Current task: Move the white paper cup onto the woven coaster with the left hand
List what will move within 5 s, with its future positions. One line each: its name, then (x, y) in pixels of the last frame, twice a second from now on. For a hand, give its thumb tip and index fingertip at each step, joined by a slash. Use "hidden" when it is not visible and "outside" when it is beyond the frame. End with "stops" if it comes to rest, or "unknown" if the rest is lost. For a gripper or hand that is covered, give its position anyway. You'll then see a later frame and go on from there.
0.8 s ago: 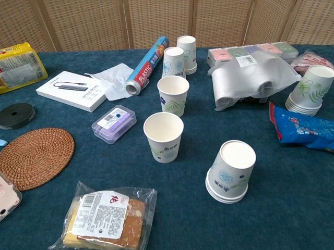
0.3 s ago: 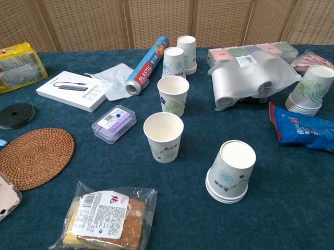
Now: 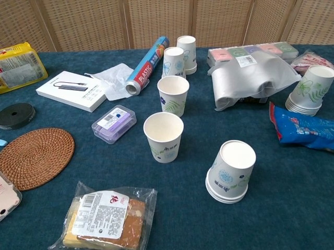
white paper cup: (164, 137) (164, 137) (164, 137) (165, 137) (168, 137) (163, 137) (149, 130) (93, 102) (27, 111) (4, 130) (12, 136)
left robot hand: outside (44, 136)/(86, 76) (109, 148)/(147, 96) (145, 158)/(180, 114) (157, 156)/(187, 119) (157, 147)/(181, 118) (146, 134)/(165, 110) (88, 105)/(109, 79) (24, 113)/(41, 87) (0, 133)/(16, 106) (5, 139)/(26, 113)

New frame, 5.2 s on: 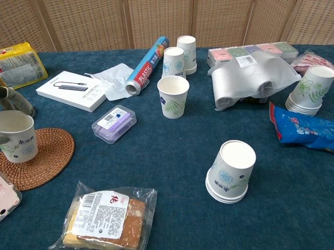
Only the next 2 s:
white paper cup: (15, 136) (22, 140) stops
left robot hand: (9, 140)/(30, 114) (15, 144)/(37, 116) (11, 150)/(41, 99) (16, 140)/(43, 90) outside

